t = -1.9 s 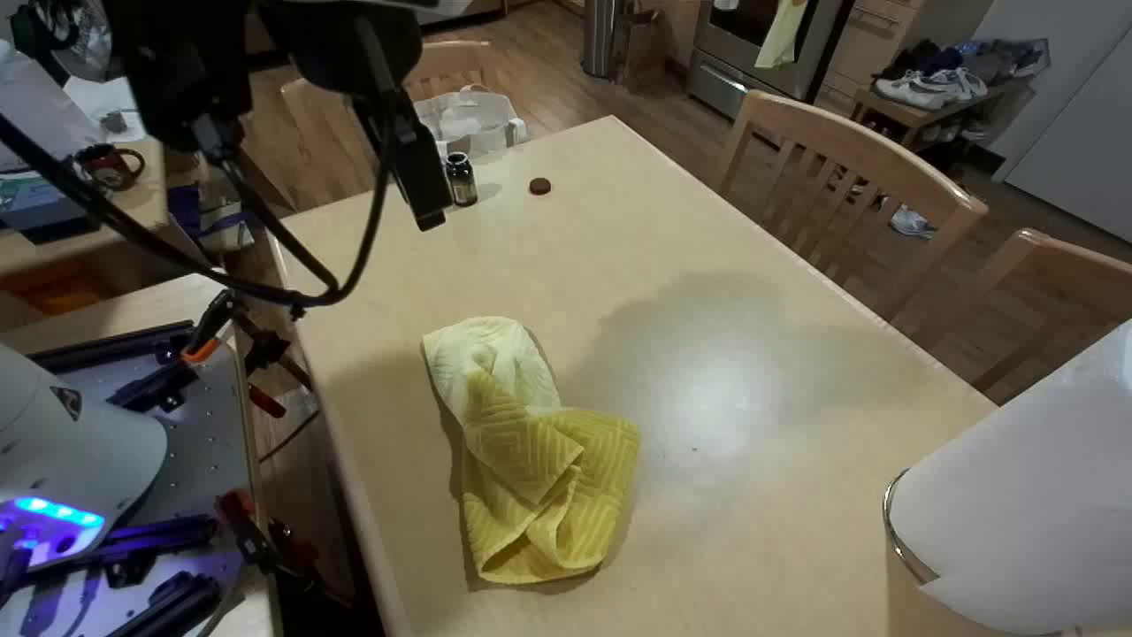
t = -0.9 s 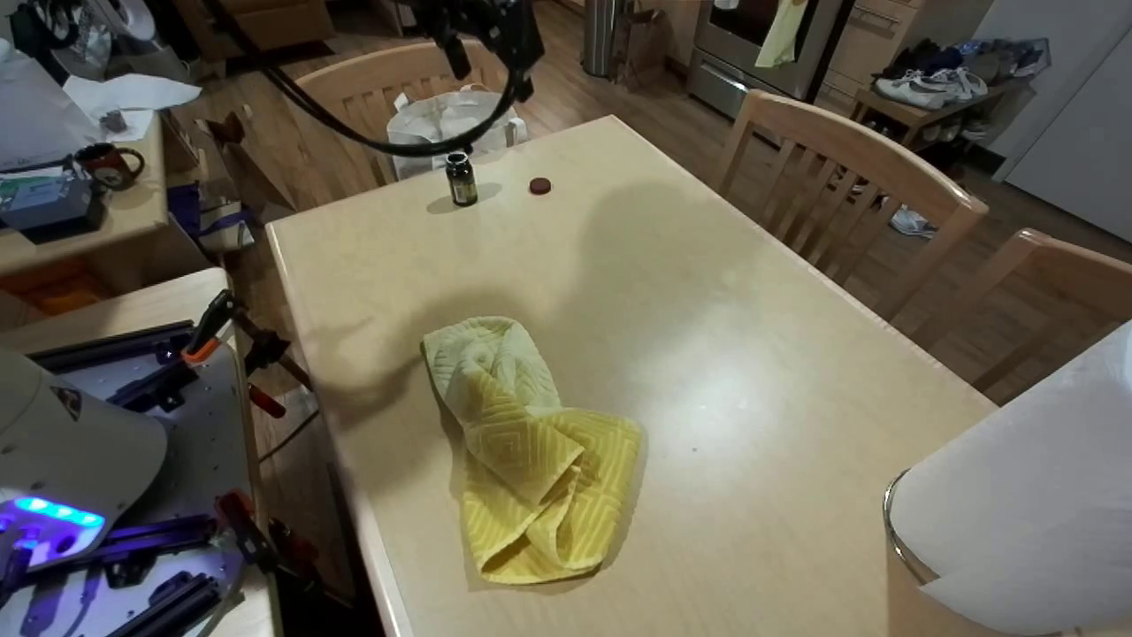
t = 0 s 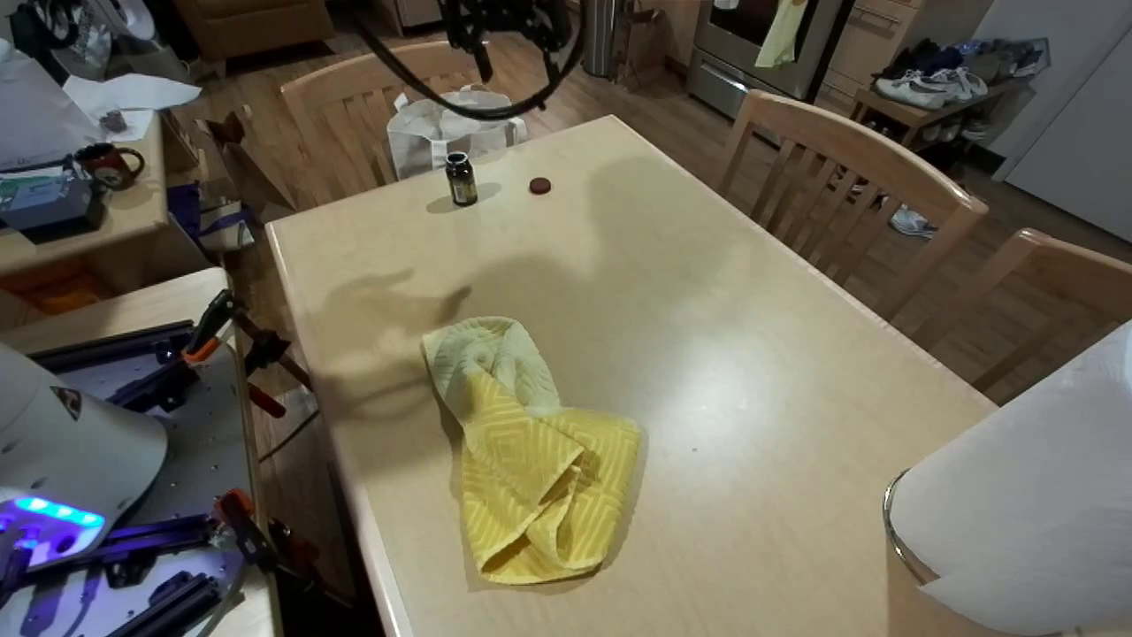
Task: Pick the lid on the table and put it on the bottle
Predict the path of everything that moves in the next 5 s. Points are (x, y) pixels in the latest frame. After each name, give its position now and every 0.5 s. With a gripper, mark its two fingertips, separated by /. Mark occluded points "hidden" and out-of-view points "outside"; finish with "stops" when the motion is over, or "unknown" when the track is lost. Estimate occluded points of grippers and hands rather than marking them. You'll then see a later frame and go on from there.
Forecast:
dark red lid: (540, 186) (540, 186) (540, 186) (540, 186) (540, 186) (540, 186) (540, 185) (542, 184) (543, 172) (535, 136) (511, 110)
gripper: (552, 80)/(492, 79) (553, 81)/(496, 83) (562, 100)/(507, 103) (559, 129)/(508, 129) (573, 158)/(525, 158) (565, 172)/(521, 171) (558, 186)/(517, 184) (554, 186)/(533, 185) (555, 178)/(534, 178) (550, 128)/(529, 129) (522, 109)/(501, 109)

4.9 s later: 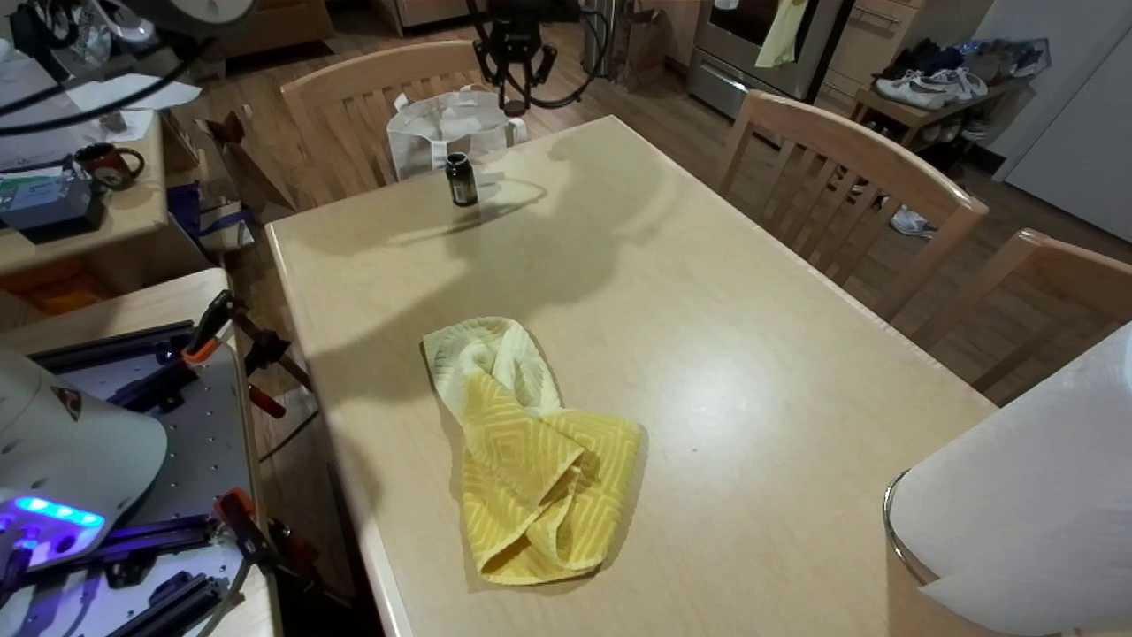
dark red lid: (515, 108) (490, 123) (458, 143) (445, 158) (434, 171) (438, 169) (442, 166) (442, 165) (438, 166) (432, 170) (427, 173)
small dark bottle: (462, 180) (462, 180) (462, 180) (452, 189) (444, 196) (444, 196) (444, 195) (444, 195) (443, 196) (437, 199) (433, 202)
gripper: (526, 108)/(504, 108) (501, 125)/(479, 123) (472, 144)/(449, 140) (448, 163)/(425, 158) (447, 171)/(423, 167) (456, 169)/(432, 166) (456, 167)/(432, 164) (456, 165)/(432, 161) (453, 166)/(430, 163) (446, 172)/(423, 167) (440, 177)/(416, 171)

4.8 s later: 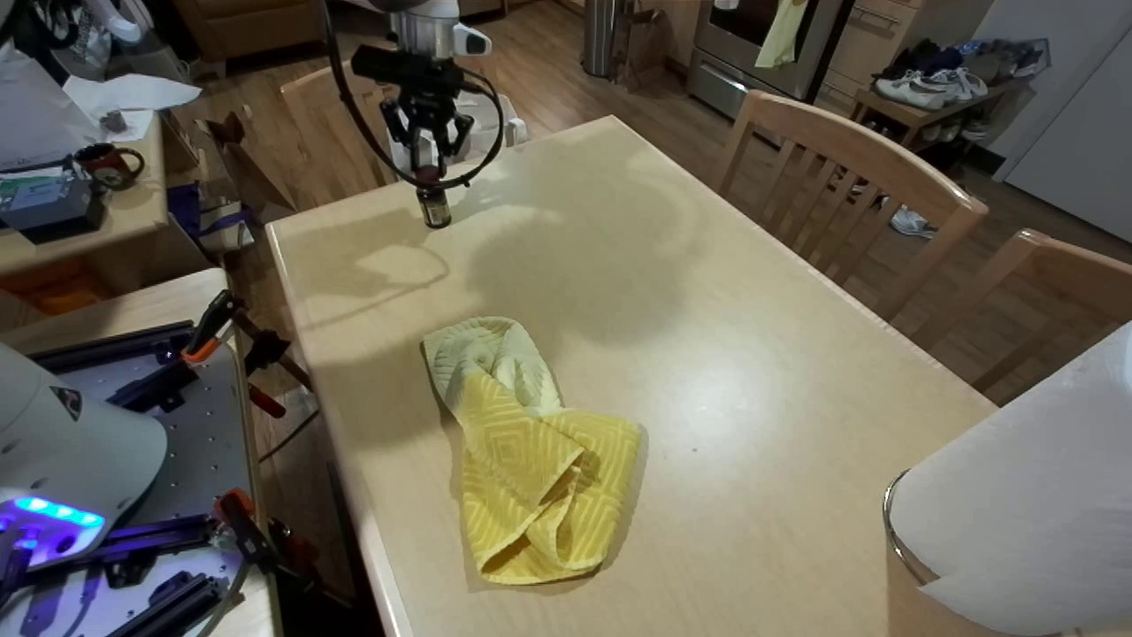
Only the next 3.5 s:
gripper: (441, 176)/(418, 170) (439, 177)/(416, 171) (439, 174)/(416, 169) (435, 173)/(412, 167) (439, 177)/(409, 167) (455, 178)/(407, 161) (476, 141)/(427, 123) (487, 168)/(443, 141)

